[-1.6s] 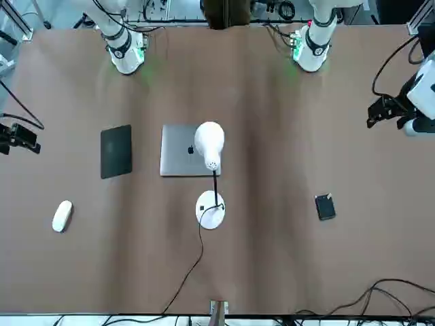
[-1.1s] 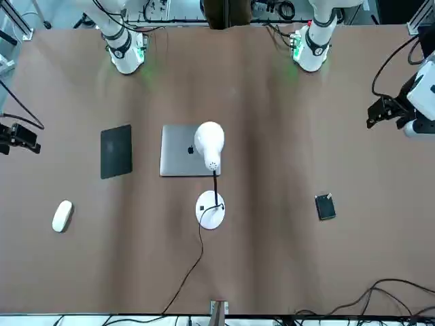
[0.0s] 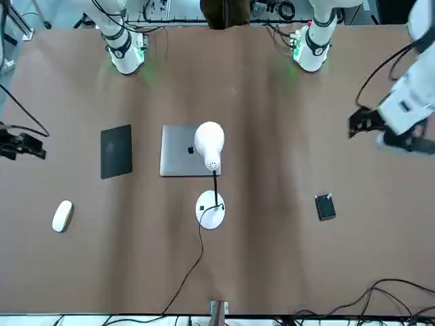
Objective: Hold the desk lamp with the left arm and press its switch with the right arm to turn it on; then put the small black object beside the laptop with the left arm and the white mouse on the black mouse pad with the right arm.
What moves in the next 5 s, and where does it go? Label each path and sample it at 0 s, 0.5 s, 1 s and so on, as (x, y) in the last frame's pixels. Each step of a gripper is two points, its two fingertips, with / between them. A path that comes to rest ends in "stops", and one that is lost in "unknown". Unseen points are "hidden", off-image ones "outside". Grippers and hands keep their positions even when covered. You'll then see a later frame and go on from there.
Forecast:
left gripper: (46, 152)/(44, 159) (97, 178)/(96, 184) (139, 198)/(138, 203) (167, 210)/(167, 215) (176, 216)/(176, 221) (173, 218)/(173, 223) (171, 219)/(171, 224) (176, 216)/(175, 222) (180, 217)/(179, 222) (190, 213)/(189, 218) (196, 205)/(195, 210)
right gripper: (349, 132)/(351, 138) (297, 161)/(299, 170) (257, 185)/(263, 198) (236, 200)/(250, 220) (224, 203)/(239, 227) (221, 199)/(236, 222) (220, 194)/(236, 214) (217, 190)/(231, 210) (214, 194)/(228, 213) (211, 199)/(223, 213) (212, 203)/(221, 214)

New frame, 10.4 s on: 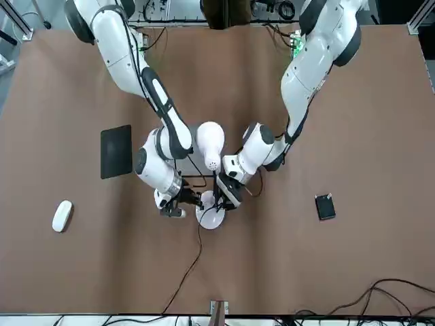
left gripper: (203, 204)/(201, 208) (203, 204)/(202, 208) (203, 204)/(202, 208) (204, 204)/(203, 208) (206, 203)/(205, 208) (211, 201)/(210, 206) (207, 202)/(206, 208) (176, 211)/(175, 217) (111, 221)/(110, 227) (69, 215)/(68, 220) (68, 211)/(66, 217)
right gripper: (215, 205)/(218, 211) (215, 205)/(218, 211) (215, 205)/(218, 211) (215, 205)/(218, 211) (216, 206)/(219, 212) (217, 207)/(220, 213) (215, 205)/(220, 213) (212, 202)/(221, 213) (218, 196)/(231, 212) (240, 191)/(254, 204) (275, 191)/(289, 203)

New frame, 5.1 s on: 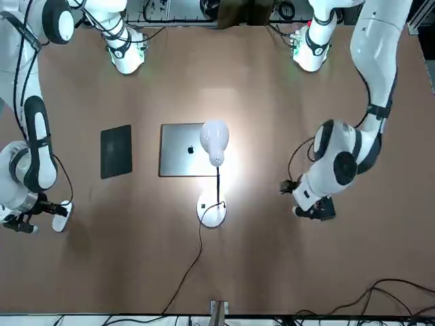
white computer mouse: (63, 216) (63, 216) (63, 216) (63, 216) (64, 217) (64, 217) (64, 217) (70, 213) (85, 195) (104, 170) (110, 155)
small black rectangular object: (325, 207) hidden (325, 207) (325, 207) (325, 207) (325, 207) (322, 207) (295, 191) hidden hidden hidden
left gripper: (68, 210)/(65, 217) (71, 212)/(63, 216) (71, 214)/(57, 214) (71, 216)/(56, 213) (71, 217)/(57, 213) (71, 217)/(57, 213) (71, 217)/(57, 213) (77, 213)/(63, 210) (93, 193)/(79, 192) (111, 166)/(97, 166) (117, 150)/(103, 151)
right gripper: (281, 192)/(296, 203) (306, 197)/(321, 205) (317, 204)/(334, 207) (316, 208)/(335, 206) (316, 207)/(335, 205) (316, 208)/(334, 206) (314, 207)/(332, 205) (287, 190)/(304, 189) (256, 168)/(273, 167) (234, 149)/(251, 148) (230, 150)/(247, 148)

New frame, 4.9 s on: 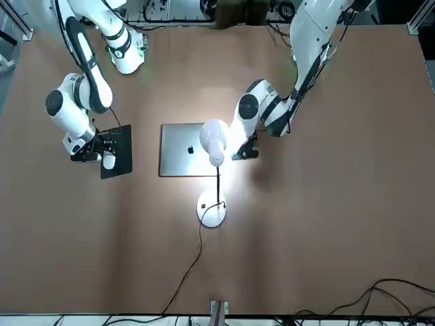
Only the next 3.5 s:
left gripper: (116, 151)/(103, 151) (119, 151)/(105, 151) (107, 157)/(89, 154) (52, 158)/(27, 159) (25, 156)/(4, 148) (26, 155)/(5, 146) (27, 153)/(7, 145) (28, 152)/(8, 144)
right gripper: (230, 149)/(247, 147) (231, 153)/(249, 151) (236, 153)/(257, 152) (265, 158)/(284, 155) (294, 155)/(312, 150) (316, 141)/(334, 135) (339, 127)/(355, 120) (357, 115)/(372, 108)

